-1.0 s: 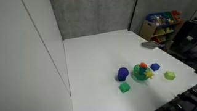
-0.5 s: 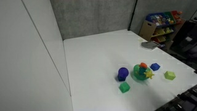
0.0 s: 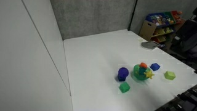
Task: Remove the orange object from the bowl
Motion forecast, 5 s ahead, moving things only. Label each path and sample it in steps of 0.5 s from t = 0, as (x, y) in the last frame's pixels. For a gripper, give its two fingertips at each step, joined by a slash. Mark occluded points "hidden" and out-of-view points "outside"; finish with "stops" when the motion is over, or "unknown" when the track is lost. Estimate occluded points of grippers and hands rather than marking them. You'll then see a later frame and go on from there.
orange toy figure: (143, 66) (143, 66) (143, 66) (143, 66) (143, 66) (143, 66) (143, 66) (142, 66) (142, 61) (146, 56) (152, 57)
gripper: (184, 41)/(174, 44) (175, 42)/(163, 46) (166, 46)/(154, 49) (158, 52)/(147, 53) (151, 58)/(140, 58) (147, 62)/(137, 62) (147, 65)/(137, 65) (145, 65)/(139, 66) (143, 61)/(140, 61) (149, 55)/(145, 56) (156, 57)/(153, 57)

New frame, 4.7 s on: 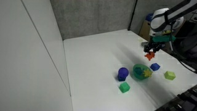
orange toy figure: (150, 56) (154, 59) (157, 61) (158, 62) stops
gripper: (153, 56)/(149, 56) (157, 59)/(154, 59) (160, 61)/(157, 61) (162, 61)/(159, 62) (162, 62)/(158, 62) (161, 63)/(159, 63) (163, 61)/(156, 62) (160, 54)/(151, 55) (157, 47)/(147, 49) (160, 40)/(151, 44) (167, 33)/(157, 35)

